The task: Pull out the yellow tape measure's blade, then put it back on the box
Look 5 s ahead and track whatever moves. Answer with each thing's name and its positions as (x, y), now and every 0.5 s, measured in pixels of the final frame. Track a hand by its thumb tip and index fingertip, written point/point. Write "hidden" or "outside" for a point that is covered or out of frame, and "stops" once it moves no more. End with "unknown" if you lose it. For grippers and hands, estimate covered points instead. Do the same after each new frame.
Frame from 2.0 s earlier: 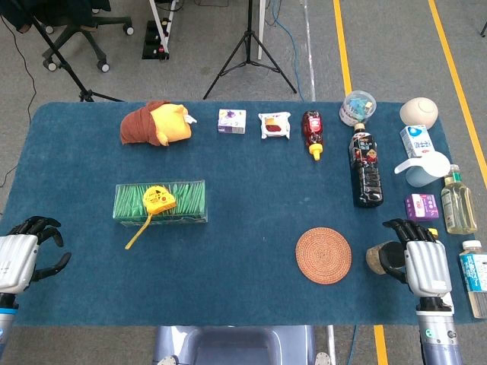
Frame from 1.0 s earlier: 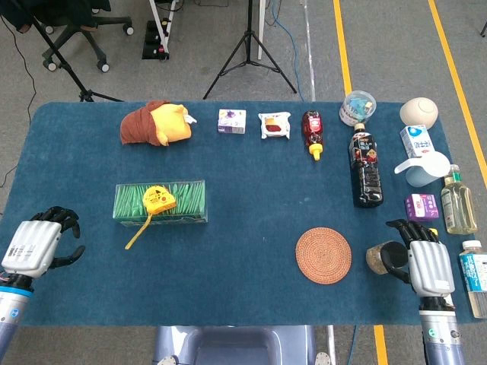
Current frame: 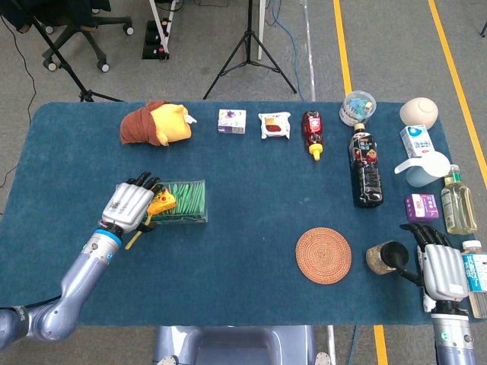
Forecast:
yellow tape measure: (158, 200) (158, 199) (156, 196) (159, 194) (172, 191) (194, 195) (220, 199) (248, 204) (269, 211) (279, 211) (282, 213)
left robot hand: (156, 224)/(164, 191) (160, 215)/(167, 180) (155, 212)/(162, 181) (158, 210)/(167, 183) (171, 206)/(181, 179) (193, 209)/(205, 184) (217, 214)/(232, 189) (245, 219)/(259, 194) (266, 225)/(281, 200) (275, 225)/(289, 201) (279, 227)/(292, 203)
right robot hand: (397, 256)/(400, 226) (400, 257)/(404, 227) (399, 257)/(403, 228) (400, 257)/(404, 228) (394, 255)/(399, 225) (361, 250)/(364, 218) (326, 247)/(333, 206) (300, 243)/(318, 192) (292, 230)/(312, 181) (289, 227)/(309, 179) (285, 227)/(304, 178)

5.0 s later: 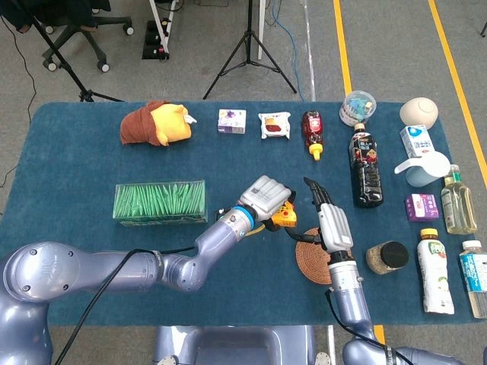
yellow tape measure: (282, 213) (280, 215) (274, 214) (269, 214) (268, 213) stops
left robot hand: (279, 227)/(292, 203) (277, 230)/(290, 204) (271, 229)/(284, 203) (266, 230)/(279, 203) stops
right robot hand: (285, 227)/(304, 178) (282, 227)/(301, 179) (284, 226)/(303, 179) (288, 221)/(306, 178) (292, 216)/(298, 195) (294, 215)/(301, 212) (295, 214)/(303, 215) (295, 214)/(302, 214) (296, 214)/(302, 211) (298, 214)/(303, 211) (301, 213)/(306, 211)

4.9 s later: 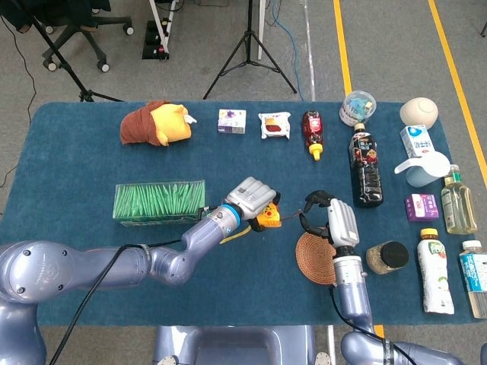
yellow tape measure: (266, 214) (264, 212) (257, 211) (244, 206) (227, 203) (211, 200) (199, 197) (192, 193) (205, 193) (224, 195) (228, 193)
left robot hand: (263, 230)/(276, 203) (262, 228)/(275, 202) (254, 227)/(269, 200) (240, 222)/(255, 196) (223, 219)/(238, 193) (207, 217)/(222, 190) (195, 214)/(209, 187) (189, 210)/(203, 182) (203, 210)/(216, 182) (221, 212)/(235, 184) (225, 210)/(239, 182)
right robot hand: (301, 214)/(305, 211) (304, 212)/(307, 211) (313, 210)/(316, 209) (322, 208)/(326, 207) (335, 204)/(339, 203) (349, 199)/(353, 199) (357, 197)/(361, 196) (360, 196)/(364, 196) (344, 197)/(349, 197) (323, 200)/(328, 199) (330, 194)/(342, 166)

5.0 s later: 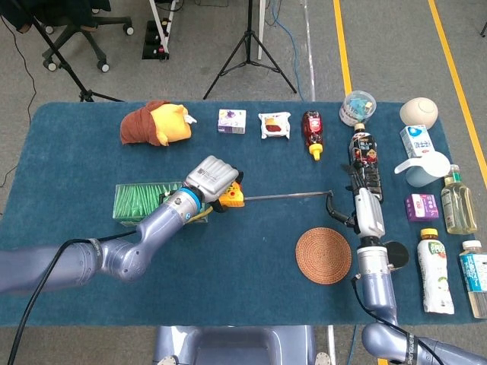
yellow tape measure: (228, 193) (228, 191) (221, 191) (172, 191) (150, 192) stops
left robot hand: (225, 210)/(239, 182) (224, 208)/(238, 180) (217, 208)/(231, 180) (170, 208)/(182, 180) (148, 208)/(160, 180) (147, 210)/(161, 177) (150, 208)/(164, 177) (153, 192)/(159, 163) (105, 187)/(100, 177) (55, 226)/(46, 222) (49, 252)/(40, 248)
right robot hand: (330, 194)/(342, 166) (322, 203)/(348, 163) (319, 209)/(345, 166) (320, 211)/(345, 167) (317, 212)/(342, 169) (319, 211)/(345, 168) (321, 211)/(348, 167) (323, 210)/(349, 165) (340, 214)/(359, 175) (358, 230)/(377, 194) (370, 244)/(388, 208)

